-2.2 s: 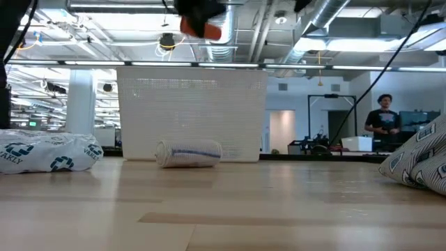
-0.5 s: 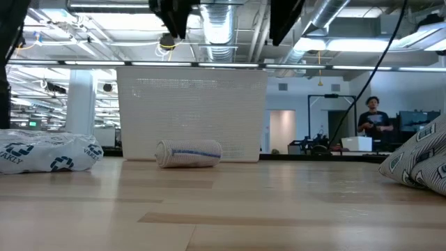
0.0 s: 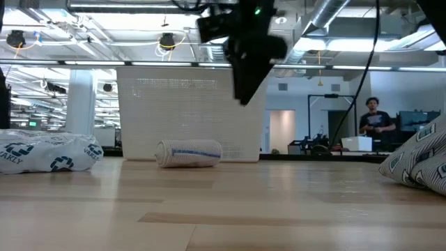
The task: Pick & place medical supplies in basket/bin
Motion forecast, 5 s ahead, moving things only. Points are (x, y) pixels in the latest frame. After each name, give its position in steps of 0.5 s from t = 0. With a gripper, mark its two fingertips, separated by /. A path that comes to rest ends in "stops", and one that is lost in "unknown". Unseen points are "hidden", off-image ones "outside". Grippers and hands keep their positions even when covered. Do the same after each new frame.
white bandage roll with blue stripe: (189, 153) (190, 153) (186, 152) (185, 152) (184, 152) (181, 152) (179, 153) (180, 152) (186, 130) (208, 81) (234, 44)
robot's left gripper: outside outside (168, 10)/(172, 9) (168, 10)/(172, 8) (167, 10)/(172, 8) (167, 10)/(172, 8) (167, 11)/(172, 8) (167, 11)/(172, 7) (167, 11)/(172, 7) (167, 5)/outside outside
robot's right gripper: (242, 107)/(236, 101) (203, 152)/(191, 139) (186, 148)/(187, 138) (181, 147)/(187, 139) (175, 150)/(181, 145) (181, 145)/(180, 133) (176, 140)/(181, 131) (172, 154)/(178, 150) (182, 164)/(184, 160) (214, 72)/(215, 68) (232, 42)/(238, 39)

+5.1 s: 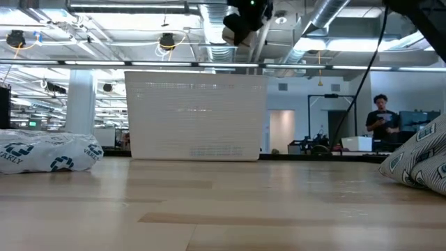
white plastic package with teal logos: (45, 151) (45, 151) (45, 151) (45, 151) (45, 151) (45, 151) (49, 152) (59, 154) (64, 156) stops
robot's left gripper: outside outside outside outside (54, 77)/(60, 75) (39, 138)/(52, 136) (55, 142)/(65, 134) (105, 147)/(114, 139) (127, 106)/(132, 96) (9, 43)/(7, 35) outside
robot's right gripper: (234, 45)/(241, 41) (234, 69)/(242, 64) (223, 76)/(228, 69) (219, 22)/(223, 17) outside/(245, 5) (227, 20)/(232, 29) (230, 19)/(235, 29) (226, 6)/(233, 22) outside/(231, 4) (259, 31)/(256, 46) (197, 44)/(201, 87)

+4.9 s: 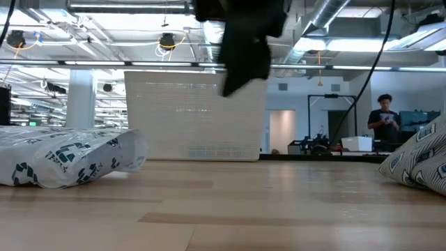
white plastic package with teal logos: (64, 156) (64, 156) (64, 156) (64, 156) (66, 156) (68, 154) (61, 151) (56, 145) (51, 142) (40, 122) hidden
robot's right gripper: (226, 66)/(228, 93) (150, 73)/(167, 113) (165, 102)/(184, 135) (163, 89)/(181, 123) (93, 108)/(117, 151) (102, 147)/(137, 185) (87, 130)/(121, 172) (89, 130)/(118, 167) (101, 147)/(107, 155) (84, 118)/(84, 118) outside

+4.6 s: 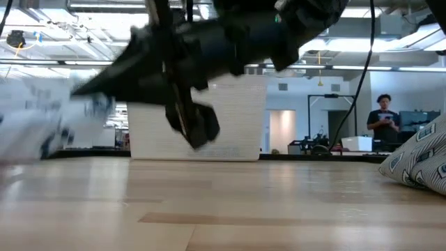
white plastic package with teal logos: (38, 117) hidden (230, 38) (212, 72) hidden hidden hidden hidden hidden hidden hidden
robot's right gripper: (80, 95)/(80, 95) outside (253, 4)/(253, 4) (220, 71)/(220, 71) (201, 57)/(206, 59) outside outside outside outside outside outside

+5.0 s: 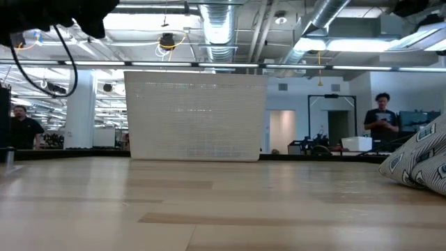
robot's left gripper: outside (119, 2)/outside (122, 16)/(110, 6) (123, 32)/(111, 22) (114, 34)/(99, 25) (121, 61)/(111, 53) (125, 76)/(120, 69) stops
robot's right gripper: outside outside outside/(364, 7) (358, 41)/(350, 52) (358, 53)/(350, 62) (358, 54)/(350, 62) (356, 61)/(349, 67) stops

